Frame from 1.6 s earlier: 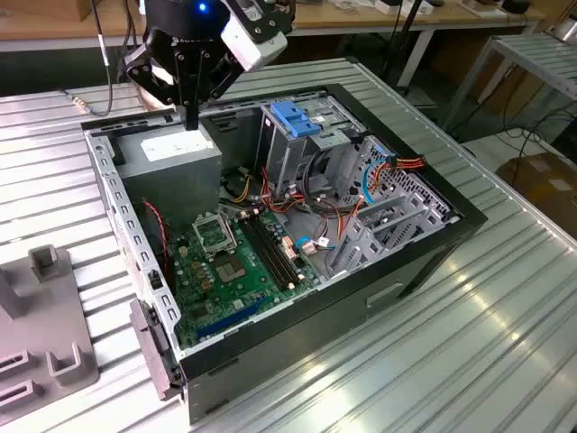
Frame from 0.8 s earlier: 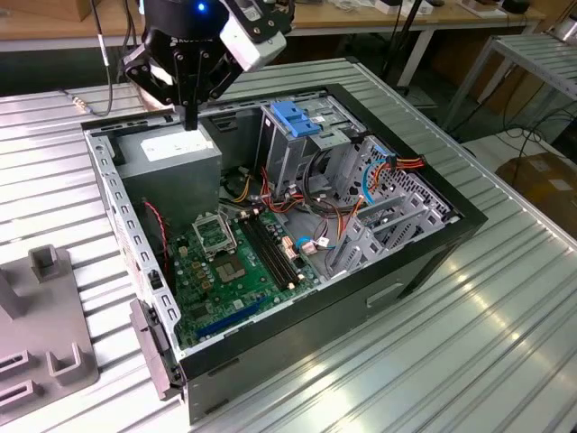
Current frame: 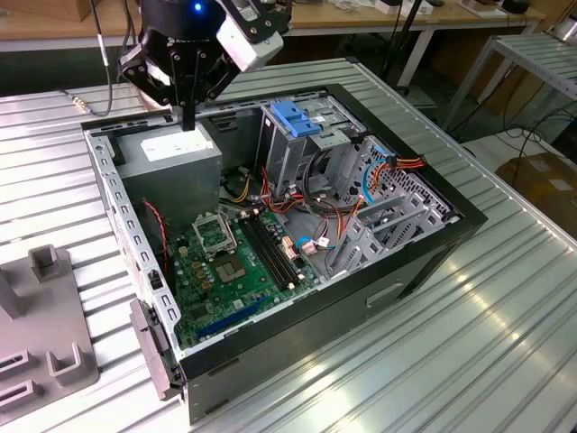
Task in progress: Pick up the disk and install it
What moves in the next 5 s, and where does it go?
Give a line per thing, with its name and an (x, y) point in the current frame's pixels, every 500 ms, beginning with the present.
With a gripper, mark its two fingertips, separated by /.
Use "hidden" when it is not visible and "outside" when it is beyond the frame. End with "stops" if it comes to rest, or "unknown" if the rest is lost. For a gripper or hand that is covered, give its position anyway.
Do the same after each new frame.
gripper: (191, 131)/(191, 131) (184, 132)/(184, 132) (173, 134)/(173, 134) (161, 136)/(161, 136) (149, 139)/(149, 139) (140, 141)/(140, 141) (127, 143)/(127, 143) (113, 146)/(113, 146) (98, 149)/(98, 149) (80, 153)/(80, 153) (64, 157)/(64, 157)

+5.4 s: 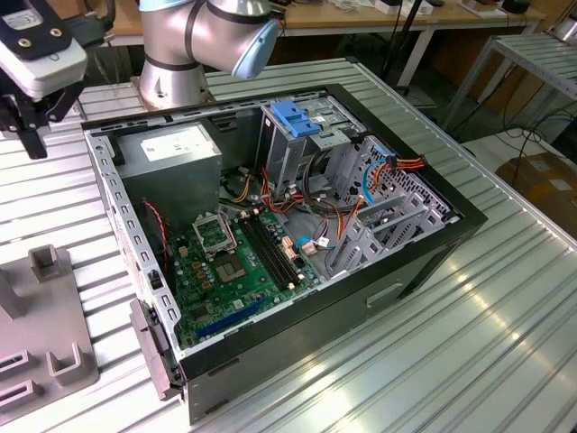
gripper: (47, 160)/(47, 160) (21, 163)/(21, 163) outside outside outside outside outside outside outside outside outside

